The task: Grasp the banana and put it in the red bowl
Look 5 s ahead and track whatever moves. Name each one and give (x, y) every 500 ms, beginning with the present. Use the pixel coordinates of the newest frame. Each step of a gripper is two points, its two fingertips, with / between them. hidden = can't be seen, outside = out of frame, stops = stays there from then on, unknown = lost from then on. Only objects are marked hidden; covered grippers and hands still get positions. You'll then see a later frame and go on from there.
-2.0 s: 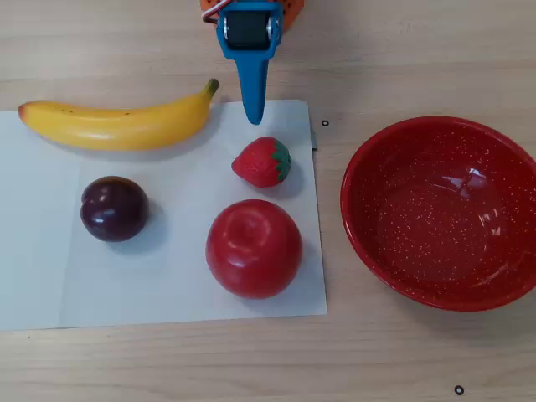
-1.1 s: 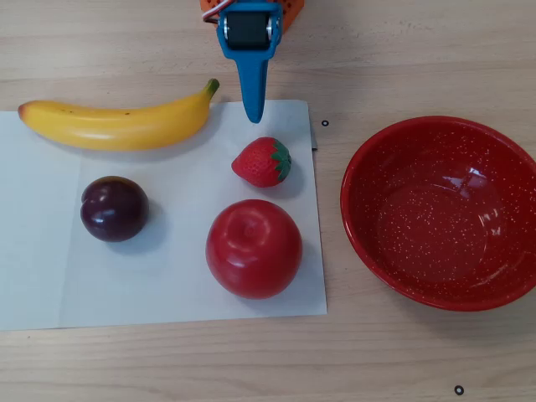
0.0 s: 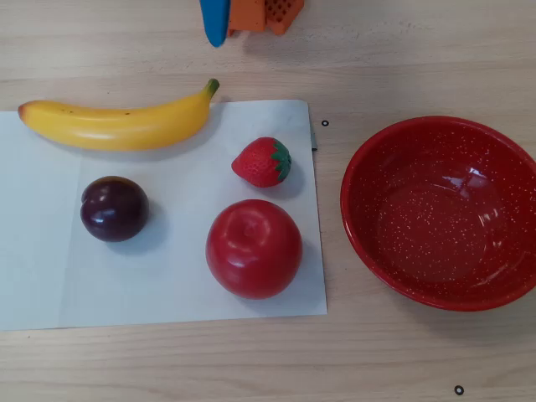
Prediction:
yellow banana: (120, 125) (120, 125) (120, 125) (120, 125) (118, 129) (121, 124) (122, 120) (121, 117) (119, 110) (106, 80) (142, 91)
blue robot gripper: (216, 46)/(218, 41) (165, 47)/(170, 41) (127, 49)/(133, 41) (126, 82)/(130, 62) (126, 136)/(121, 86) (136, 156)/(128, 96) (135, 165)/(129, 103) (135, 158)/(129, 104) (130, 147)/(126, 100) (110, 124)/(113, 75) (153, 141)/(154, 84)

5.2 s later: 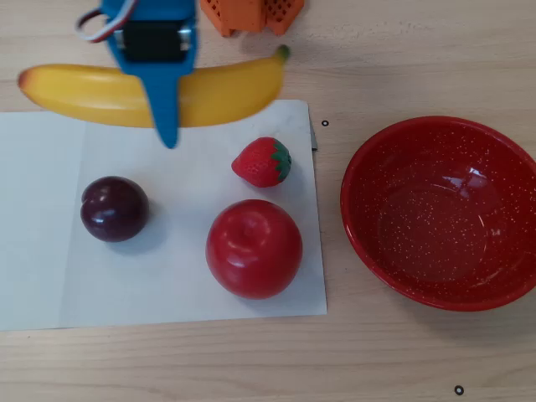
yellow banana: (157, 95) (335, 80) (440, 145) (444, 197) (439, 209) (434, 220) (439, 220) (441, 220) (442, 215) (442, 210) (441, 219)
blue robot gripper: (171, 147)/(170, 87) (379, 123)/(362, 65) (489, 175)/(445, 123) (501, 218)/(449, 171) (472, 175)/(442, 149) (442, 131)/(435, 126) (334, 68)/(331, 63) (269, 52)/(269, 47) (244, 80)/(245, 74) (244, 120)/(244, 114) (248, 126)/(248, 119)

